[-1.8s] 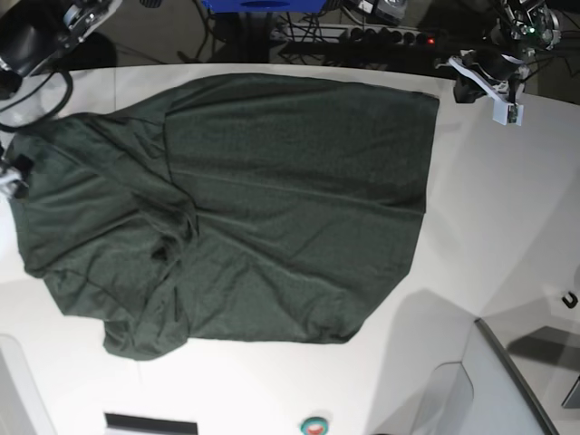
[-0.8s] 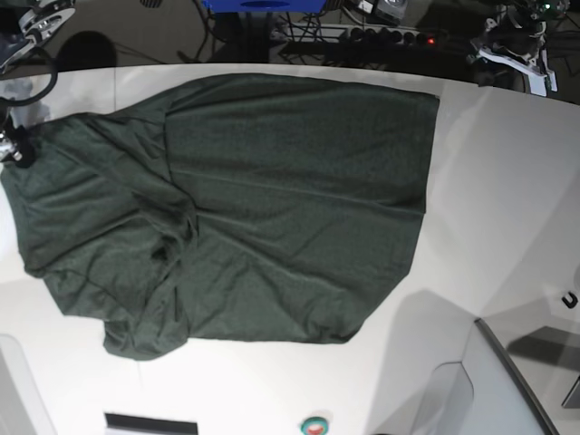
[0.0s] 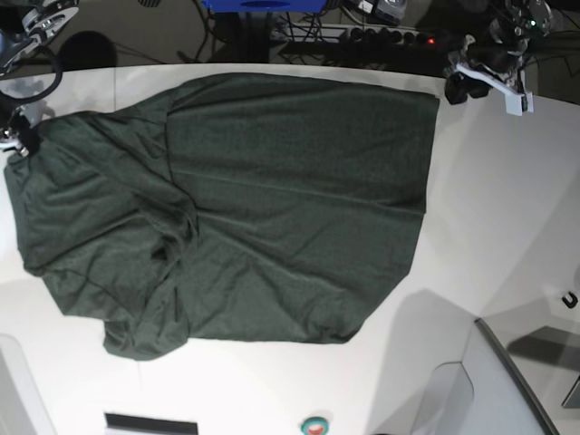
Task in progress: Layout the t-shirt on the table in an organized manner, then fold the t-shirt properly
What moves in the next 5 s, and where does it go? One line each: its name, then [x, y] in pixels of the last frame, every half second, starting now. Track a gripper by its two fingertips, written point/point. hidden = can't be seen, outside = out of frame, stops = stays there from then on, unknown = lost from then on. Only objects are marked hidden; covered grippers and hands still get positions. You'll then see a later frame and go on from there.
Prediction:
dark green t-shirt: [226, 208] [226, 208] [226, 208] [226, 208] [225, 199] [222, 192] [218, 205] stops
robot's left gripper: [471, 96]/[451, 101] [456, 104]/[437, 109] [434, 110]/[416, 115] [423, 106]/[423, 106] [450, 85]/[449, 85] [455, 81]/[454, 81] [442, 127]/[441, 127] [438, 139]/[437, 139] [455, 138]/[423, 141] [552, 111]/[524, 123] [544, 73]/[519, 87]
robot's right gripper: [32, 158]/[31, 157] [32, 157]/[31, 157] [32, 158]/[31, 157] [32, 155]/[31, 155] [17, 139]/[17, 138] [2, 132]/[2, 131] [13, 165]/[12, 163] [23, 172]/[22, 171] outside [38, 147]/[28, 130] [52, 153]/[44, 136]

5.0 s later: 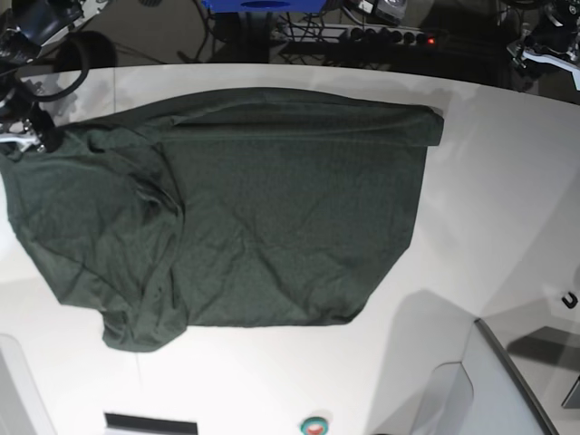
robot's left gripper: [544, 73]/[519, 87] [544, 74]/[519, 87] [543, 73]/[518, 87] [542, 73]/[517, 86] [543, 73]/[518, 86] [543, 72]/[518, 86] [526, 73]/[498, 83] [477, 78]/[445, 83] [492, 66]/[488, 67] [518, 50]/[518, 50] [518, 47]/[518, 48]
robot's right gripper: [52, 153]/[44, 136] [56, 135]/[55, 134] [45, 165]/[45, 164] [59, 200]/[57, 194] [17, 200]/[13, 189] [29, 188]/[27, 184] [22, 153]/[20, 150] [35, 162]/[32, 159] [179, 129]/[174, 131] [330, 123]/[325, 130] [376, 89]/[364, 120]

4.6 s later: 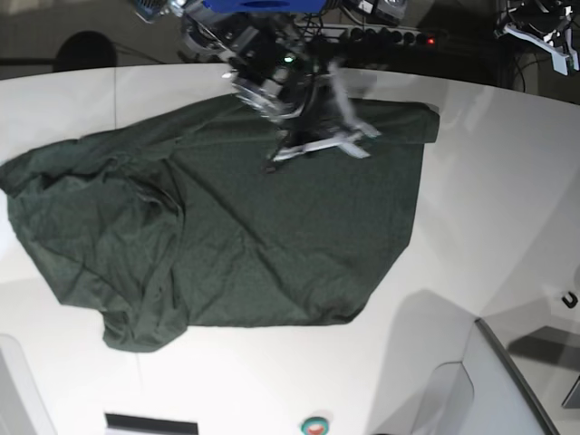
robot's left gripper: [517, 47]/[517, 47] [517, 49]/[517, 49] [517, 50]/[516, 50] [516, 48]/[516, 48] [516, 48]/[516, 48] [516, 48]/[516, 48] [516, 49]/[516, 49] [512, 49]/[512, 49] [513, 46]/[513, 46] [459, 88]/[458, 88] [397, 139]/[389, 136]
robot's right gripper: [351, 120]/[340, 137] [374, 96]/[362, 126] [354, 94]/[346, 112] [348, 104]/[347, 105] [355, 117]/[354, 118] [346, 153]/[346, 155] [329, 173]/[327, 179] [346, 138]/[336, 160] [376, 106]/[371, 128] [289, 175]/[269, 191] [176, 187]/[152, 195]

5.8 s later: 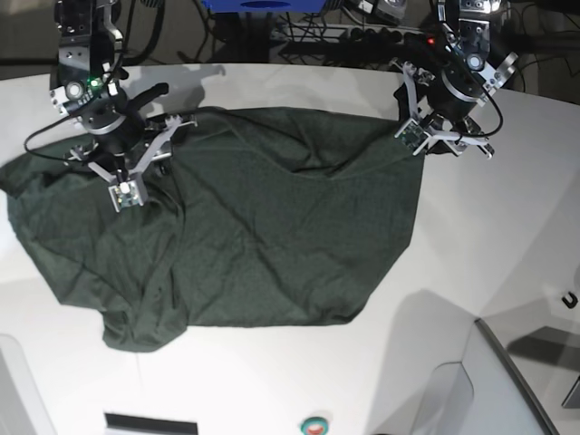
dark green t-shirt: [216, 218] [216, 218] [216, 218] [216, 218] [216, 218] [216, 219] [217, 219] [226, 230] [232, 238] [227, 222] [210, 208]
robot's left gripper: [427, 149]/[406, 129] [425, 147]/[405, 127] [410, 145]/[390, 124] [407, 151]/[395, 138] [400, 161]/[399, 160] [401, 182]/[400, 181] [431, 189]/[430, 188] [468, 187]/[456, 181] [488, 215]/[451, 195] [464, 120]/[464, 120] [434, 94]/[433, 94]
robot's right gripper: [175, 178]/[151, 184] [176, 173]/[152, 178] [176, 172]/[152, 178] [163, 174]/[139, 179] [165, 166]/[142, 171] [166, 167]/[143, 172] [168, 167]/[145, 171] [192, 169]/[169, 177] [115, 153]/[94, 153] [59, 146]/[40, 144] [25, 143]/[8, 140]

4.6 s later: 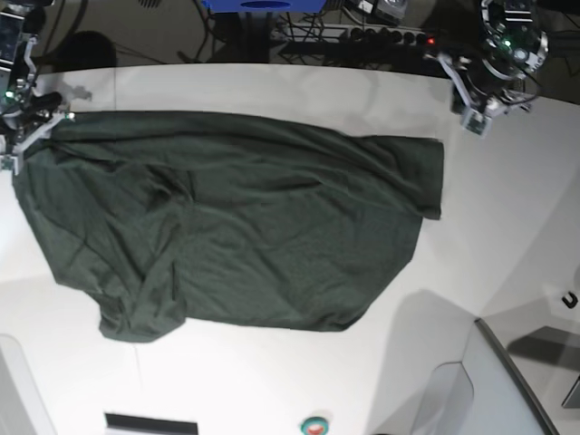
dark green t-shirt: [226, 217] [207, 206] [207, 206] [207, 205] [208, 203] [209, 201] [210, 201] [210, 198] [213, 192] [218, 184] [218, 178]
robot's left gripper: [456, 109]/[456, 109] [426, 97]/[425, 97] [421, 121]/[389, 118] [393, 137]/[366, 139] [393, 137]/[392, 138] [405, 123]/[404, 123] [409, 123]/[407, 124] [410, 121]/[409, 121] [448, 131]/[446, 131] [448, 109]/[446, 109] [442, 94]/[440, 94]
robot's right gripper: [50, 144]/[32, 142] [28, 146]/[10, 143] [58, 153]/[39, 152] [26, 146]/[8, 141] [5, 141]/outside [17, 144]/[5, 117] [20, 156]/[12, 133] [17, 141]/[17, 140] outside [7, 128]/[7, 127] [12, 115]/[12, 115]

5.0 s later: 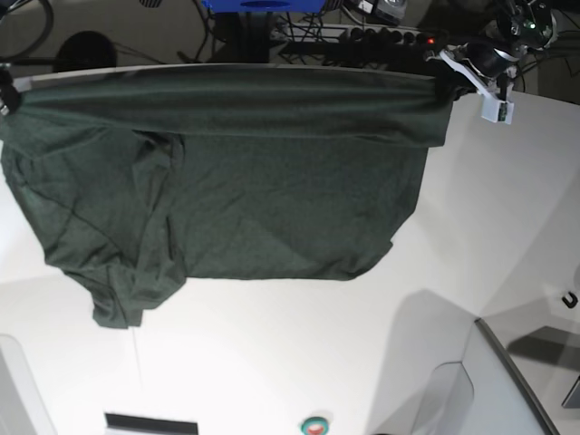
robot's left gripper: [442, 94]/[440, 94] [438, 85]/[436, 84] [478, 80]/[451, 80] [432, 140]/[432, 140] [413, 173]/[413, 173] [404, 190]/[404, 190] [431, 209]/[431, 209] [436, 260]/[420, 259] [402, 264]/[379, 258] [406, 271]/[382, 266] [409, 266]/[385, 262]
robot's right gripper: [12, 115]/[12, 115] [23, 118]/[16, 105] [10, 128]/[1, 111] [18, 187]/[13, 184] [42, 189]/[40, 188] [34, 213]/[32, 212] [33, 216]/[31, 216] [29, 224]/[27, 223] [29, 217]/[28, 216] stops

